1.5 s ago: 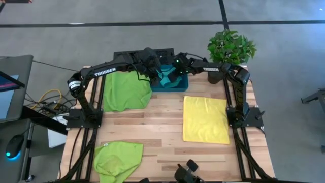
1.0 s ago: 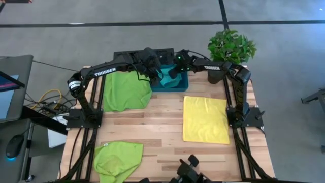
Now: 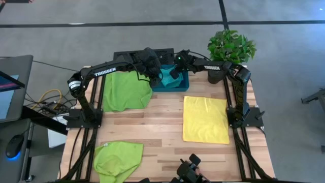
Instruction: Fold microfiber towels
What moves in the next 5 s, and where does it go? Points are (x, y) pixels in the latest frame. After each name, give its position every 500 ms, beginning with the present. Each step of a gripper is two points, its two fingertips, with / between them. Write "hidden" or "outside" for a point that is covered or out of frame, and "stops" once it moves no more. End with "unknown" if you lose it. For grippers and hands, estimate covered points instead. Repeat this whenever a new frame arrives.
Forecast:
robot's left gripper: (158, 74)/(160, 79) (157, 75)/(159, 79) (162, 77)/(164, 81) (166, 78)/(167, 83) (164, 82)/(165, 86) (164, 81)/(165, 86) (167, 78)/(169, 82) (166, 72)/(167, 76) (161, 68)/(163, 72) (156, 74)/(157, 79) (153, 102)/(153, 108)
robot's right gripper: (175, 69)/(177, 67) (173, 67)/(177, 63) (175, 66)/(178, 62) (171, 73)/(174, 67) (170, 76)/(172, 70) (169, 75)/(171, 69) (170, 75)/(172, 69) (163, 86)/(164, 80) (163, 100)/(162, 94) (175, 107)/(174, 101) (189, 122)/(189, 116)

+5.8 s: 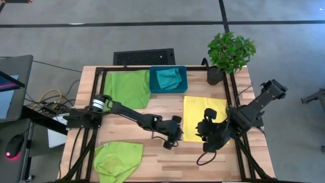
yellow microfiber towel: (206, 120) (205, 120) (205, 121) (205, 121) (199, 121) (194, 121) (193, 121) (191, 121) (186, 121) (181, 122) (179, 123)
robot's left gripper: (184, 134)/(182, 140) (188, 138)/(186, 144) (186, 136)/(185, 142) (184, 137)/(183, 139) (176, 138)/(176, 138) (173, 132)/(173, 132) (173, 132)/(173, 132) (173, 133)/(173, 133) (170, 128)/(170, 128) (167, 125)/(167, 125) (163, 124)/(163, 124)
robot's right gripper: (196, 134)/(196, 128) (198, 137)/(198, 130) (198, 137)/(198, 130) (198, 137)/(198, 130) (198, 139)/(199, 133) (190, 145)/(191, 139) (186, 144)/(188, 138) (185, 142)/(187, 137) (187, 145)/(189, 139) (189, 147)/(190, 141) (194, 148)/(195, 144)

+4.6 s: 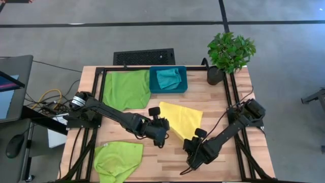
yellow microfiber towel: (180, 123) (179, 123) (178, 120) (177, 117) stops
robot's left gripper: (166, 124)/(166, 124) (163, 124)/(163, 124) (158, 123)/(158, 123) (157, 113)/(157, 113) (162, 108)/(162, 109) (163, 104)/(163, 105) (159, 103)/(161, 108) (154, 119)/(153, 125) (156, 117)/(156, 123) stops
robot's right gripper: (190, 147)/(191, 142) (194, 146)/(195, 144) (196, 133)/(196, 133) (196, 117)/(196, 116) (196, 113)/(196, 113) (196, 114)/(197, 112) (197, 115)/(200, 109) (195, 120)/(199, 113) (191, 124)/(195, 117) stops

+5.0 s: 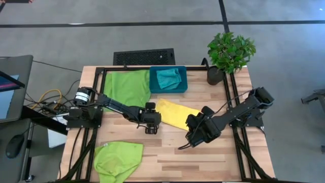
yellow microfiber towel: (177, 115) (176, 115) (177, 115) (182, 116) (189, 118) (193, 120) (193, 121) (193, 122) (185, 123) (179, 125) (177, 125)
robot's left gripper: (157, 115)/(156, 120) (156, 115)/(156, 119) (159, 115)/(159, 115) (169, 118)/(169, 118) (182, 120)/(182, 120) (193, 123)/(193, 123) (195, 121)/(195, 121) (178, 125)/(178, 125) (164, 129)/(164, 129) (158, 130)/(158, 130) (157, 130)/(157, 130)
robot's right gripper: (191, 124)/(195, 117) (191, 124)/(195, 117) (191, 124)/(195, 117) (192, 123)/(196, 117) (197, 121)/(202, 114) (203, 121)/(207, 115) (205, 122)/(210, 116) (203, 124)/(208, 118) (196, 133)/(200, 126) (198, 136)/(201, 129) (196, 133)/(198, 127)

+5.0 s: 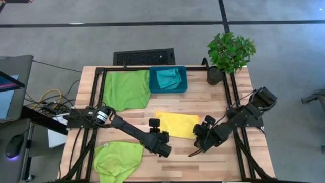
yellow microfiber towel: (177, 125) (180, 126) (183, 126) (187, 126) (190, 127) (191, 127) stops
robot's left gripper: (157, 130)/(157, 130) (171, 127)/(171, 127) (185, 127)/(185, 127) (190, 127)/(190, 127) (192, 128)/(192, 128) (192, 125)/(192, 126) (193, 123)/(192, 128) (197, 122)/(196, 128) stops

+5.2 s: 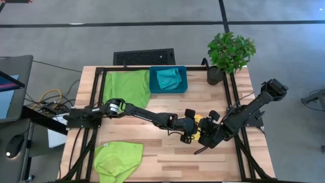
robot's left gripper: (198, 124)/(197, 130) (198, 124)/(197, 130) (199, 123)/(198, 129) (199, 124)/(198, 130) (195, 122)/(194, 129) (188, 124)/(187, 131) (187, 130)/(186, 136) (187, 136)/(185, 141) (188, 134)/(186, 138) (187, 134)/(186, 134) (189, 134)/(189, 134)
robot's right gripper: (197, 130)/(200, 123) (197, 130)/(200, 123) (198, 131)/(201, 124) (199, 130)/(202, 123) (201, 135)/(204, 128) (202, 138)/(205, 131) (201, 136)/(204, 128) (202, 135)/(204, 128) (201, 136)/(204, 129) (201, 141)/(201, 133) (199, 139)/(199, 131)

